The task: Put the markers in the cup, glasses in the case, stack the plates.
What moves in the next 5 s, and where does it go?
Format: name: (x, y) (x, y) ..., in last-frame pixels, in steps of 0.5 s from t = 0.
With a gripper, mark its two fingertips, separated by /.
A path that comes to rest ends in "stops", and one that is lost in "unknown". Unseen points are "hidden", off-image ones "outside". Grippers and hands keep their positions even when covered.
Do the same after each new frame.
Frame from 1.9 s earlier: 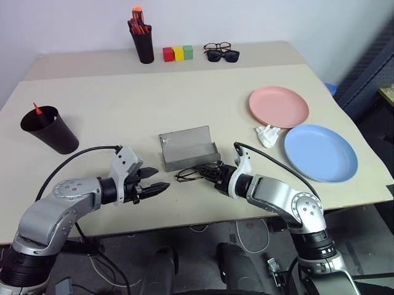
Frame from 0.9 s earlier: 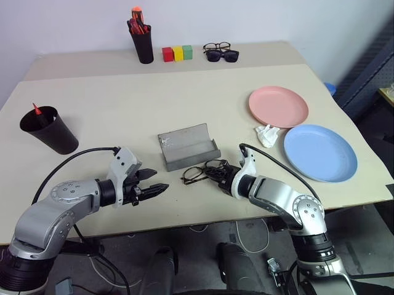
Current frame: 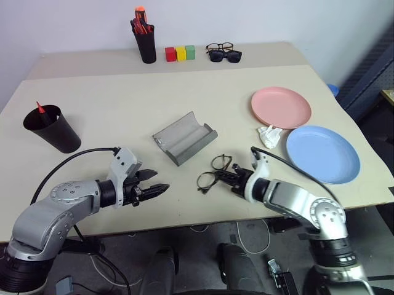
thin-framed tortoiseshell glasses: (215, 173) (218, 136) (206, 121) (193, 127) (181, 133) (175, 140) (176, 141) (177, 141) (179, 141) (185, 140) (189, 141)
left gripper: (158, 173)/(170, 185) (158, 173)/(170, 185) (154, 174)/(167, 185) (149, 177)/(163, 188) (144, 180)/(159, 190) (143, 174)/(159, 184) (152, 154)/(169, 162) (158, 142)/(174, 150) (165, 142)/(178, 151) (177, 144)/(184, 149) (179, 138)/(181, 141)
right gripper: (214, 174)/(216, 171) (220, 141)/(221, 139) (208, 127)/(209, 124) (195, 132)/(196, 128) (182, 137)/(182, 133) (184, 136)/(185, 115) (208, 126)/(219, 106) (230, 120)/(252, 109) (238, 119)/(260, 110) (239, 118)/(262, 110) (240, 119)/(264, 111)

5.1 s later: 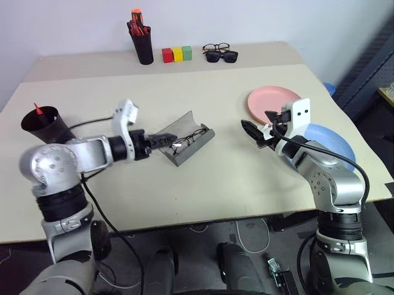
gray glasses case: (184, 139) (184, 139) (191, 143) (193, 145) stops
blue plate: (321, 153) (321, 153) (321, 153) (321, 153) (322, 152) (327, 147) (332, 144) (333, 144) (332, 144) (334, 143) (335, 109)
left gripper: (176, 135)/(177, 138) (158, 123)/(161, 125) (177, 131)/(179, 133) (196, 133)/(198, 137) (208, 138)/(213, 155) (209, 136)/(214, 160) (204, 133)/(212, 161) (197, 132)/(208, 159) stops
right gripper: (241, 120)/(265, 111) (241, 118)/(265, 109) (260, 127)/(286, 120) (269, 143)/(294, 138) (277, 149)/(300, 145) (291, 128)/(305, 123) (290, 108)/(297, 102) (282, 117)/(294, 111) (293, 133)/(310, 128) (304, 139)/(309, 135) (305, 115)/(308, 110)

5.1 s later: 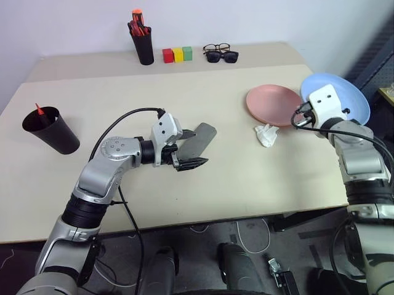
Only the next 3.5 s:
blue plate: (335, 100) (280, 102) (277, 103) (274, 103) stops
crumpled white tissue: (267, 135) (267, 135) (267, 135) (263, 134) (263, 124) (269, 93) (259, 107) (259, 107)
left gripper: (196, 133)/(209, 159) (185, 136)/(200, 160) (184, 136)/(199, 160) (185, 136)/(200, 160) (183, 138)/(198, 162) (181, 138)/(197, 161) (172, 139)/(190, 160) (135, 148)/(158, 163)
right gripper: (305, 108)/(308, 103) (259, 112)/(264, 107) (254, 108)/(273, 97) (255, 138)/(270, 134) (259, 130)/(265, 126) (267, 99)/(277, 95) (266, 98)/(289, 91) (286, 137)/(306, 124)

